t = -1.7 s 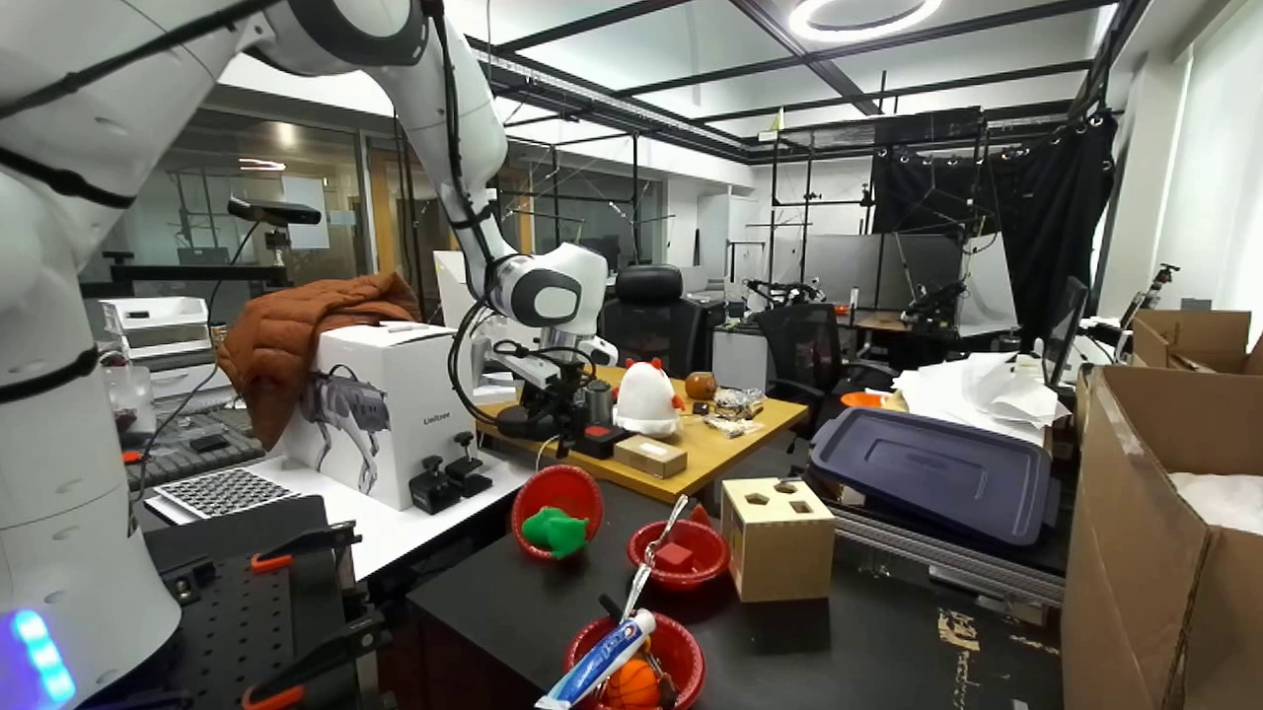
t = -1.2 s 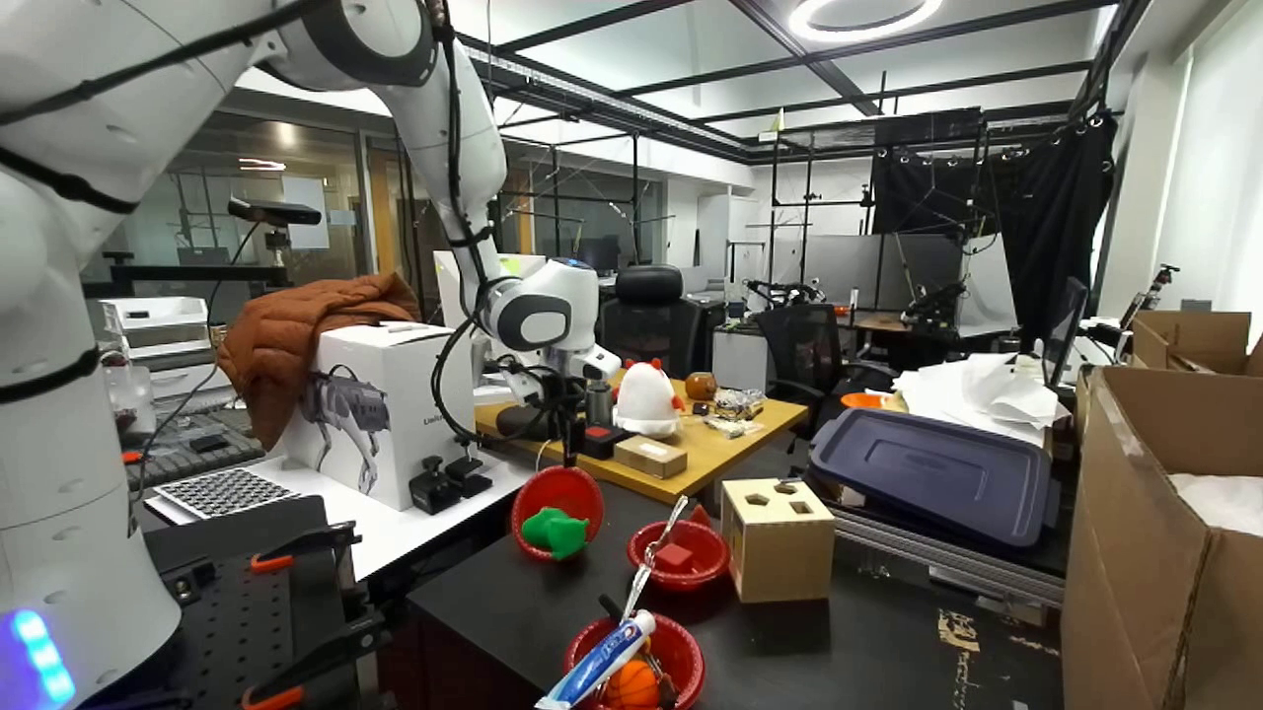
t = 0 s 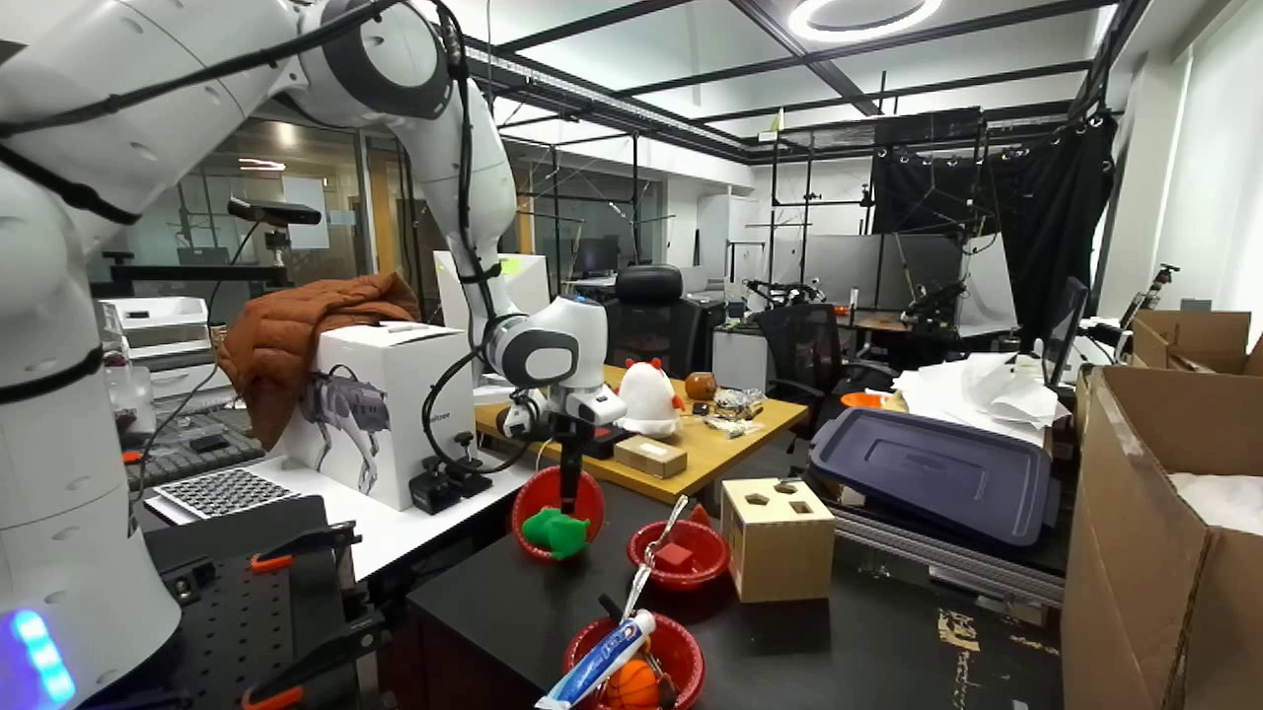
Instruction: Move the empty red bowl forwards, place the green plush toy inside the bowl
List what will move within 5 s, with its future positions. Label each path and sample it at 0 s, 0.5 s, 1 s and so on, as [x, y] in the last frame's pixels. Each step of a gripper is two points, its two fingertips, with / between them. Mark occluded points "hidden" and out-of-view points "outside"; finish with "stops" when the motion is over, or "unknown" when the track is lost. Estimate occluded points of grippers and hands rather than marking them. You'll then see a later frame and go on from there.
green plush toy: [555, 531] [558, 532] [560, 532] [560, 532] [559, 531] [559, 530] [560, 529] [559, 529] [560, 525] [561, 518] [556, 504]
gripper: [571, 510]/[573, 482] [540, 527]/[547, 501] [544, 529]/[551, 503] [548, 529]/[552, 502] [560, 545]/[560, 515] [567, 542]/[563, 511] [569, 538]/[567, 522] [571, 530]/[570, 527] [574, 527]/[573, 524] [574, 508]/[573, 505] [567, 490]/[566, 488]

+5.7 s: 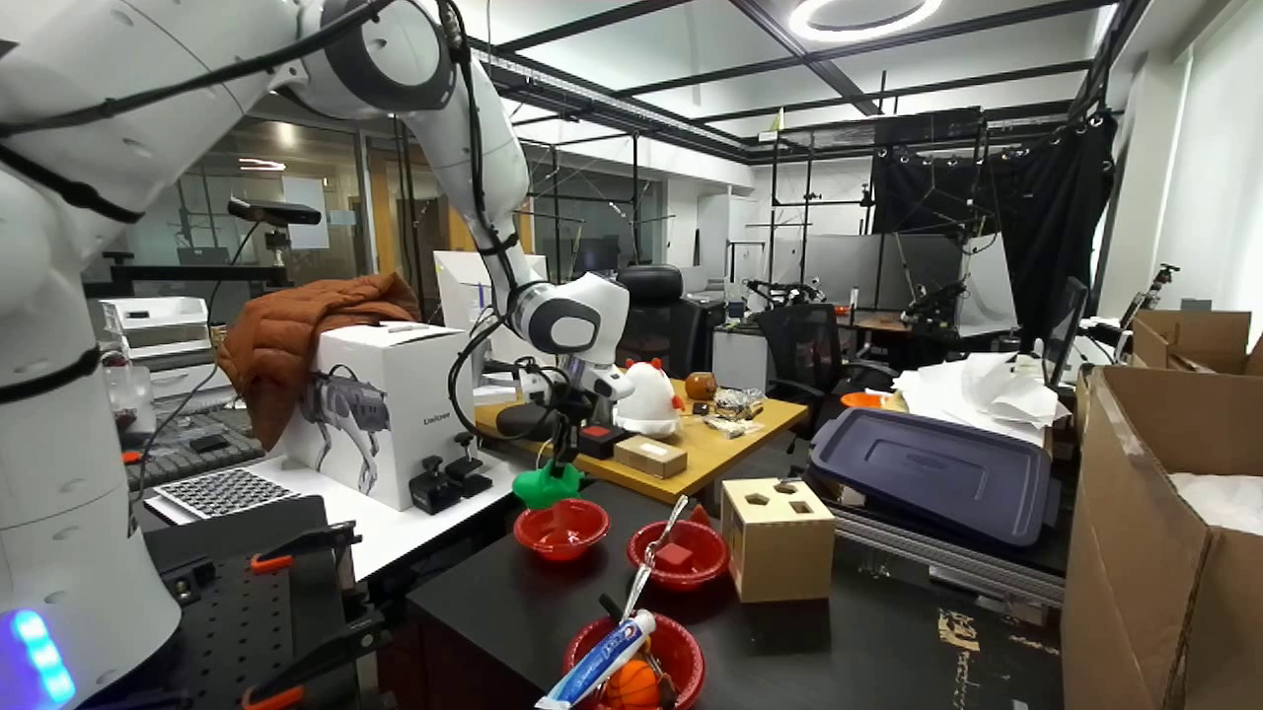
green plush toy: [549, 485] [553, 488] [553, 509] [552, 516] stops
gripper: [558, 475]/[557, 473] [564, 479]/[564, 477] [564, 499]/[563, 496] [565, 505]/[564, 501] [591, 504]/[583, 485] [598, 489]/[586, 464] [588, 470]/[572, 453] [591, 421]/[568, 417] [590, 368]/[565, 368] [605, 328]/[581, 329] [633, 294]/[612, 295]

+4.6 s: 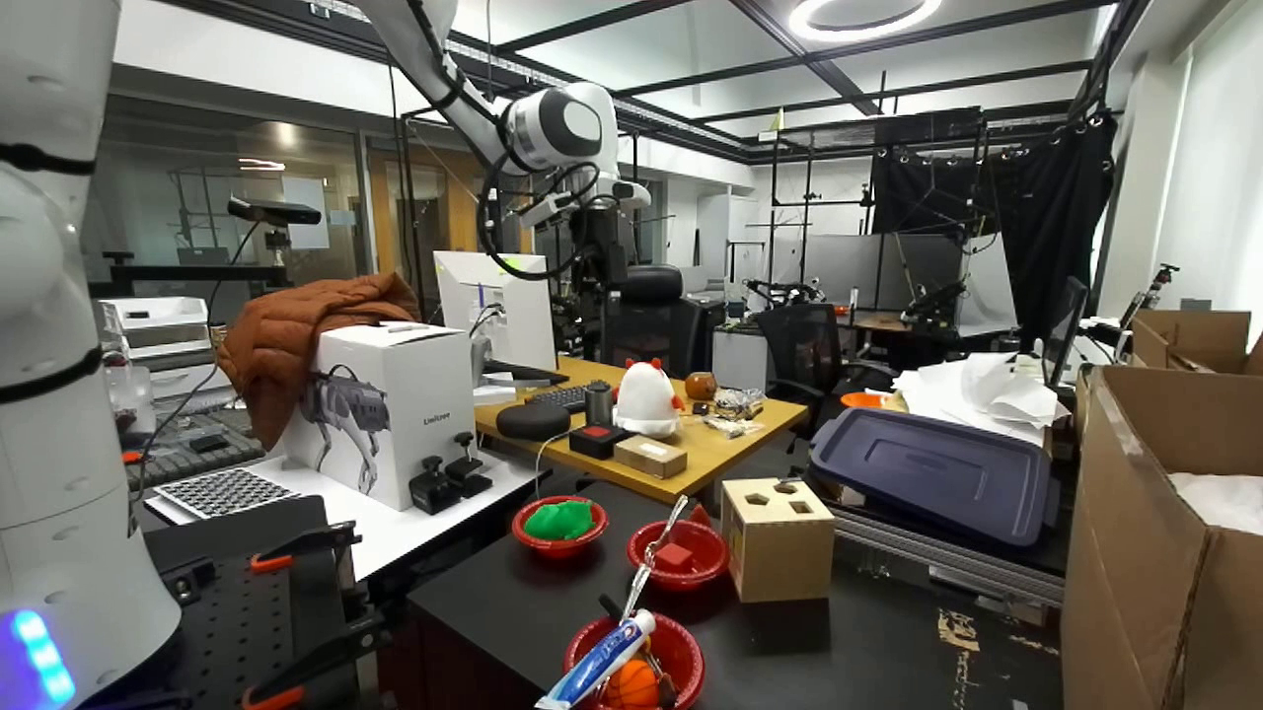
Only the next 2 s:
gripper: [612, 318]/[588, 319] [637, 293]/[616, 293] [638, 282]/[620, 283] [627, 265]/[608, 271] [629, 261]/[607, 268]

